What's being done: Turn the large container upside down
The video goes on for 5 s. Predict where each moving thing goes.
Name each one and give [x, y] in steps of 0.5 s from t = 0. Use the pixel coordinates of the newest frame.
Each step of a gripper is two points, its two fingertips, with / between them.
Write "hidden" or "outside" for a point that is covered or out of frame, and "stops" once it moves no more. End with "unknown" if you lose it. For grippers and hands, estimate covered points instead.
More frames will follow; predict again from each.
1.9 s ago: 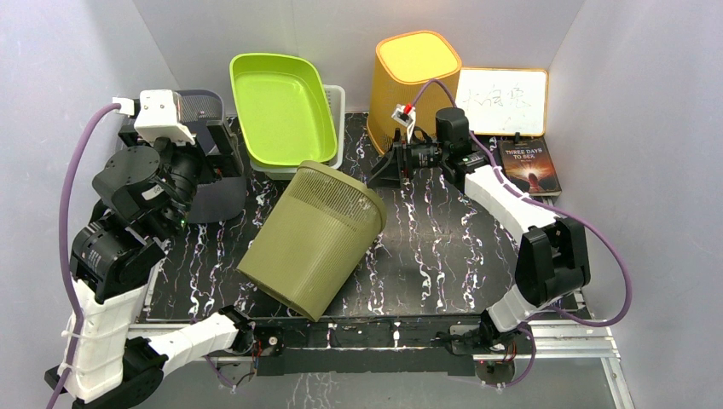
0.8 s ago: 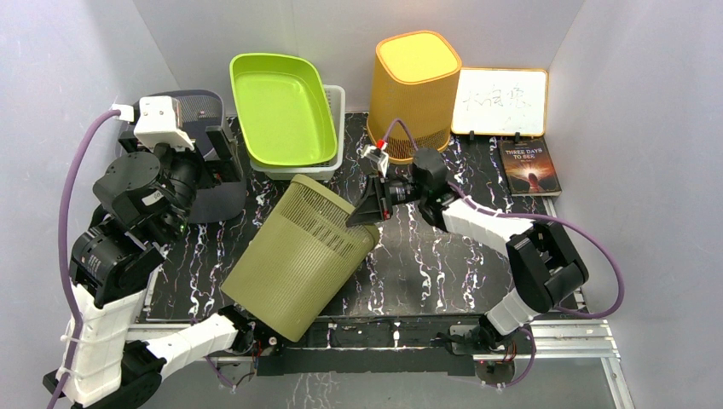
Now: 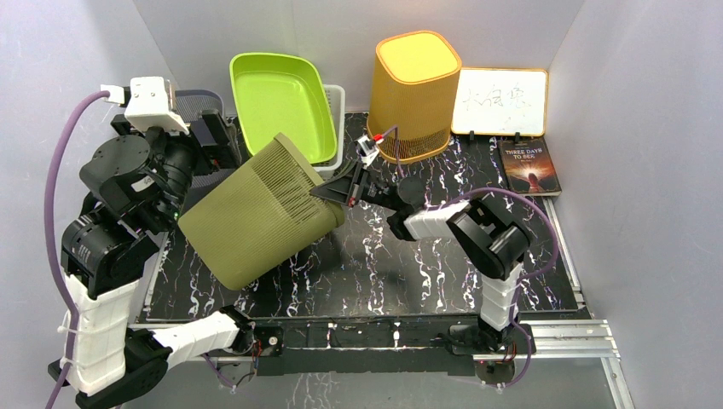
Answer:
olive green bin: [264, 210] [294, 219] [323, 206] [353, 181] [387, 182] [387, 182] [387, 182] [368, 189] [368, 189] [368, 189] [392, 174]
robot's left gripper: [181, 127]/[234, 124] [180, 128]/[234, 126] [179, 132]/[233, 130] [178, 137]/[232, 134] [189, 142]/[241, 141] [212, 156]/[260, 157] [224, 166]/[270, 168] [223, 170]/[269, 171] [219, 164]/[265, 164] [211, 159]/[259, 158] [210, 161]/[258, 160]
robot's right gripper: [310, 189]/[310, 189] [334, 189]/[334, 189] [386, 176]/[386, 177] [412, 183]/[412, 186] [438, 187]/[437, 191] [447, 149]/[451, 153] [415, 123]/[433, 122] [394, 125]/[416, 116] [298, 194]/[315, 167] [275, 214]/[295, 181] [296, 205]/[326, 186]

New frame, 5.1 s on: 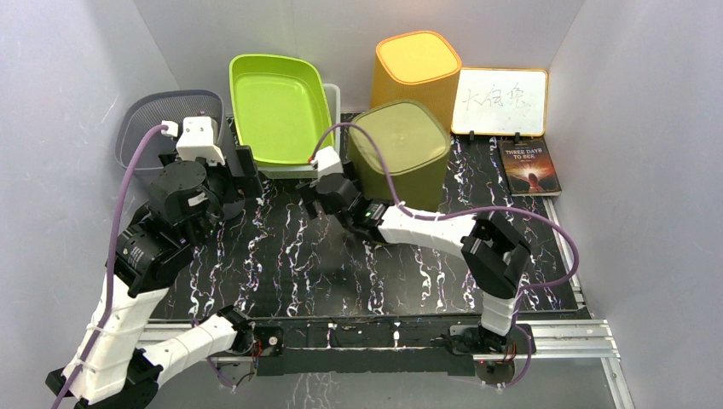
olive green bin: [399, 169] [482, 156] stops
grey ribbed bin: [184, 156] [184, 156] [184, 156] [184, 156] [184, 156] [183, 158] [174, 174] [177, 184] [236, 188] [291, 204] [332, 211]
robot's left gripper: [208, 164]/[256, 163] [210, 168]/[257, 166] [218, 167]/[264, 167] [212, 116]/[252, 120] [208, 127]/[237, 129] [211, 149]/[230, 149] [213, 158]/[215, 157] [214, 173]/[217, 172] [247, 170]/[249, 170] [282, 196]/[283, 195] [297, 195]/[297, 194]
robot's right gripper: [311, 197]/[342, 182] [388, 154]/[421, 151] [374, 165]/[406, 155] [347, 179]/[375, 160] [354, 184]/[383, 164] [358, 184]/[387, 165] [358, 185]/[388, 167] [363, 185]/[394, 168] [379, 163]/[416, 148] [398, 154]/[437, 142] [402, 146]/[440, 135]

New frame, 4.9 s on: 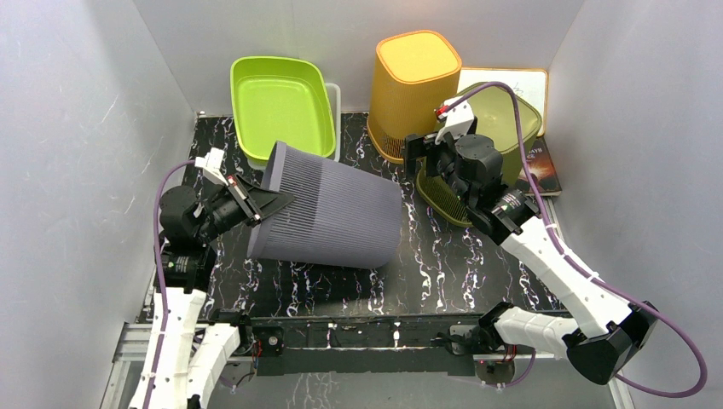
grey ribbed bin: [323, 208] [368, 222] [377, 222] [364, 211] [358, 204] [360, 196] [360, 197] [346, 201] [343, 203] [367, 205] [404, 210]
robot's left gripper: [292, 196]/[293, 195] [312, 206]/[312, 205] [346, 210]/[346, 209] [312, 202]/[312, 201] [302, 209]/[299, 205] [299, 217]/[292, 205] [302, 233]/[297, 219] [295, 225]/[299, 213] [287, 236]/[295, 224] [303, 217]/[313, 207] [346, 226]/[359, 219]
robot's right gripper: [403, 148]/[442, 136] [400, 146]/[438, 134] [404, 142]/[442, 131] [404, 142]/[442, 132] [405, 143]/[442, 132] [403, 144]/[440, 133] [401, 145]/[437, 135] [400, 147]/[435, 136] [396, 151]/[431, 139] [408, 126]/[445, 111] [390, 127]/[423, 112]

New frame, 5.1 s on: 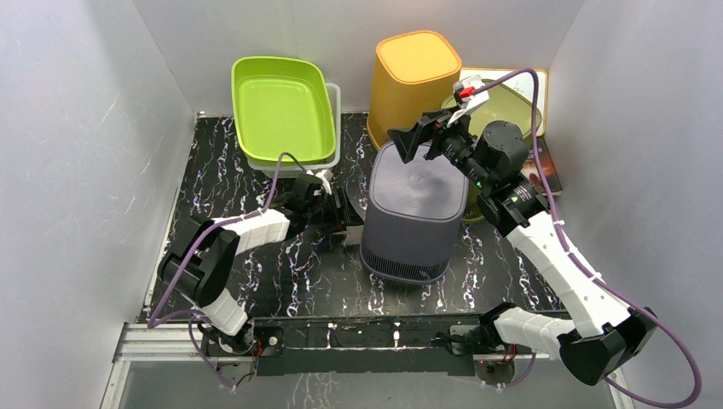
lime green tub: [284, 111] [284, 111] [284, 111] [284, 111] [284, 111] [281, 110] [271, 110] [259, 116] [264, 100] [242, 106] [281, 139]
robot's left gripper: [345, 228]/[362, 222] [313, 176]/[345, 178] [303, 130]/[335, 133] [306, 130]/[335, 130] [311, 120]/[339, 118] [310, 120]/[331, 119] [313, 133]/[319, 133] [306, 132]/[309, 132] [317, 110]/[320, 110] [286, 114]/[290, 114] [302, 142]/[305, 142]
robot's right gripper: [389, 128]/[423, 113] [388, 129]/[421, 114] [388, 129]/[421, 115] [401, 118]/[439, 109] [405, 118]/[443, 108] [405, 122]/[442, 112] [405, 124]/[442, 114] [404, 124]/[442, 114] [404, 128]/[440, 118] [402, 130]/[438, 119] [399, 131]/[435, 120]

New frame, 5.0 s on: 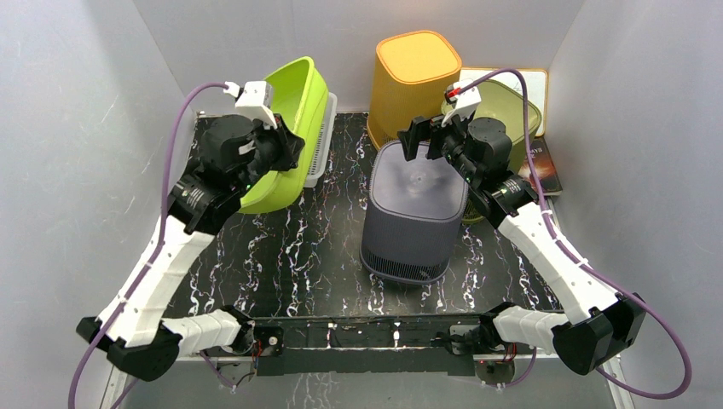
grey ribbed bin: [415, 211] [415, 211] [415, 211] [415, 211] [415, 212] [415, 214] [415, 214] [415, 214] [434, 227] [458, 244] [467, 247]
lime green tub: [278, 137] [322, 176] [319, 192] [318, 197] [321, 203] [335, 213] [317, 222] [312, 223] [322, 234] [333, 247] [337, 251]
white perforated basket: [286, 137] [286, 137] [286, 137] [286, 137] [286, 137] [286, 137] [283, 135] [277, 134] [274, 135] stops
robot's left gripper: [300, 140]/[303, 140] [336, 176]/[338, 176] [325, 191]/[326, 190] [319, 199]/[319, 197] [318, 201]/[318, 200] [332, 208]/[332, 206] [308, 214]/[308, 212] [294, 226]/[294, 211] [290, 231]/[288, 211] [278, 260]/[280, 239] [269, 278]/[279, 257]
robot's right gripper: [399, 131]/[435, 120] [399, 131]/[435, 120] [398, 129]/[434, 117] [395, 128]/[430, 116] [393, 130]/[428, 118] [391, 131]/[426, 119] [390, 133]/[424, 120] [388, 132]/[421, 119] [385, 136]/[418, 122] [382, 141]/[413, 126] [380, 142]/[411, 127]

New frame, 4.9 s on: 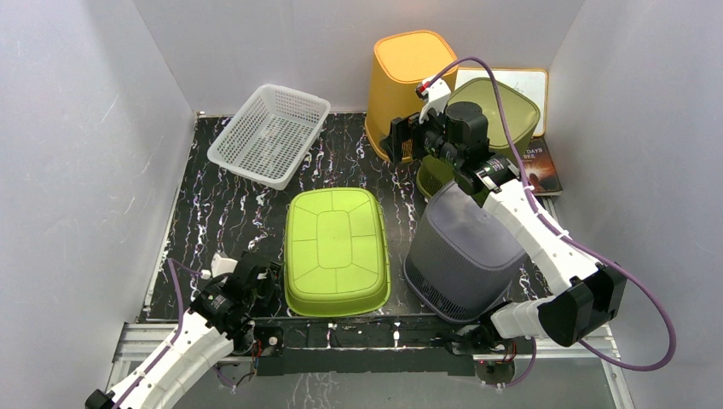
white perforated basket: [269, 136] [269, 136] [269, 136] [269, 136] [269, 136] [260, 134] [242, 135] [303, 102] [304, 113] [305, 131] [297, 137]
robot's left gripper: [272, 285]/[280, 263] [265, 253]/[281, 235] [272, 190]/[298, 181] [269, 155]/[294, 152] [282, 157]/[304, 158] [279, 165]/[285, 165] [275, 164]/[279, 164] [318, 128]/[321, 128] [314, 128]/[314, 126] [294, 137]/[292, 135] [281, 150]/[279, 147]
robot's right gripper: [381, 141]/[412, 126] [377, 138]/[408, 124] [364, 110]/[396, 96] [372, 90]/[405, 73] [386, 113]/[418, 94] [387, 130]/[419, 111] [387, 134]/[418, 116] [388, 134]/[420, 117] [391, 133]/[424, 116] [391, 135]/[423, 118] [387, 137]/[418, 121]

